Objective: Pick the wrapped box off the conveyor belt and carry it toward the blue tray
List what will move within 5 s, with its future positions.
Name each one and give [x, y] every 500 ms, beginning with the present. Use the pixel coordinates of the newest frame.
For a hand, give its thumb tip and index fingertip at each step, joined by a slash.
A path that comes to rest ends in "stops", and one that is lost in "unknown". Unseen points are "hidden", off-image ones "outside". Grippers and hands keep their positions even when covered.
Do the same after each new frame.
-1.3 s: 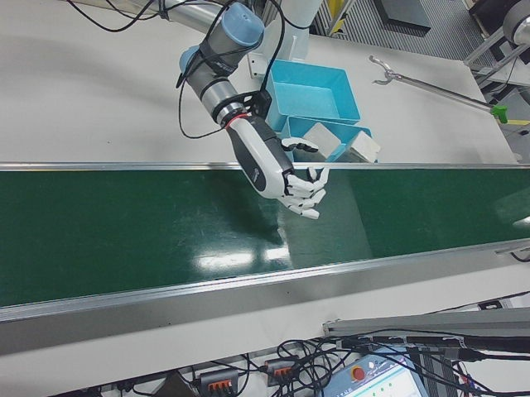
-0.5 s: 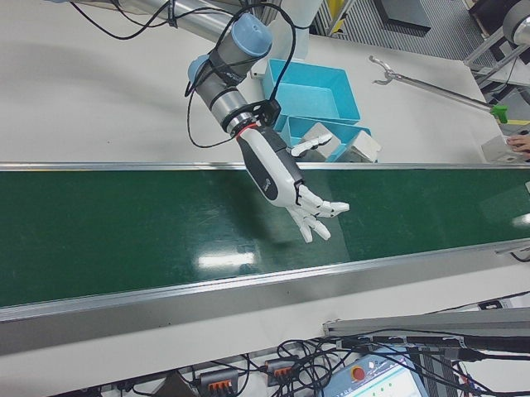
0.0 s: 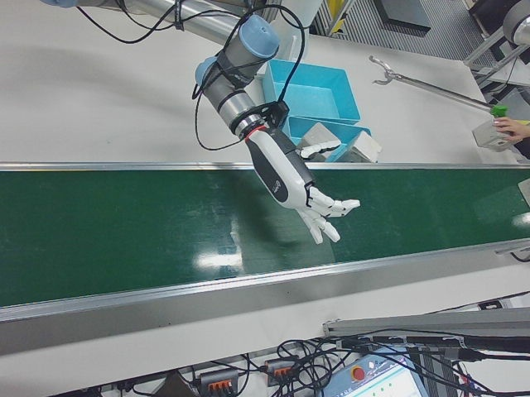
wrapped white box: [528, 190] [526, 190] [524, 189] [521, 188] [516, 188] [512, 187] [507, 186] [499, 186] [492, 186] [484, 186] [476, 187]
white printed carton: [494, 136] [500, 136] [507, 137] [513, 137] [513, 137] [513, 137] [513, 137] [513, 137] [513, 137] [511, 143] [507, 154]
white five-fingered robot hand: [340, 143]/[359, 203] [343, 143]/[363, 205] [346, 142]/[366, 206] [348, 141]/[369, 207] [348, 138]/[369, 212] [349, 134]/[369, 216] [350, 131]/[369, 221] [355, 136]/[375, 216] [360, 141]/[382, 211] [364, 142]/[385, 212] [369, 140]/[386, 219]
human hand: [499, 119]/[494, 124] outside outside outside outside outside outside outside outside outside [515, 146]/[509, 152]

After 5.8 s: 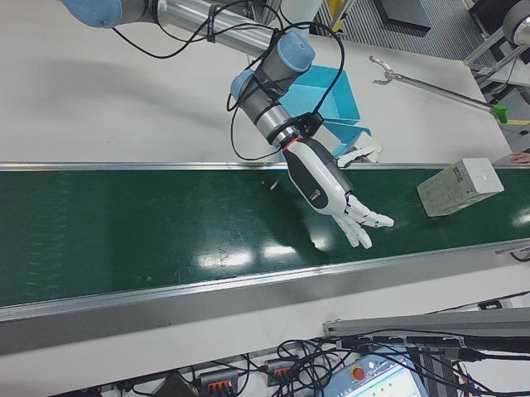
wrapped white box: [460, 187] [450, 187] [440, 187] [429, 188] [418, 188] [406, 188] [397, 186] [388, 184] [394, 156] [400, 129] [400, 99]
white printed carton: [508, 162] [511, 161] [515, 160] [518, 160] [521, 161] [523, 162] hidden hidden hidden hidden hidden
white five-fingered robot hand: [376, 149]/[393, 223] [379, 146]/[397, 221] [382, 143]/[401, 219] [384, 140]/[404, 217] [382, 145]/[400, 220] [380, 149]/[396, 222] [380, 149]/[396, 221] [380, 149]/[397, 219] [378, 131]/[402, 187] [377, 113]/[407, 155] [373, 90]/[406, 121]

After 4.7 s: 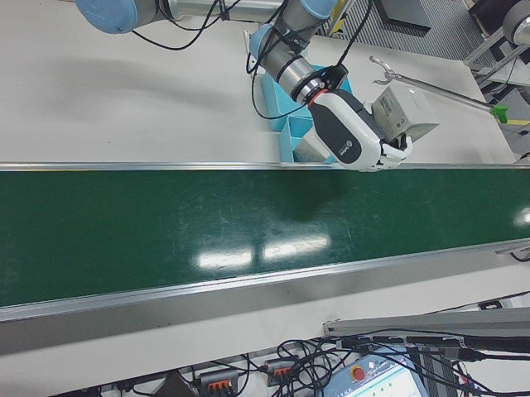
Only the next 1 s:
wrapped white box: [403, 115] [398, 84] [374, 95]
white five-fingered robot hand: [376, 104]/[409, 139] [370, 75]/[403, 104] [353, 79]/[381, 118]

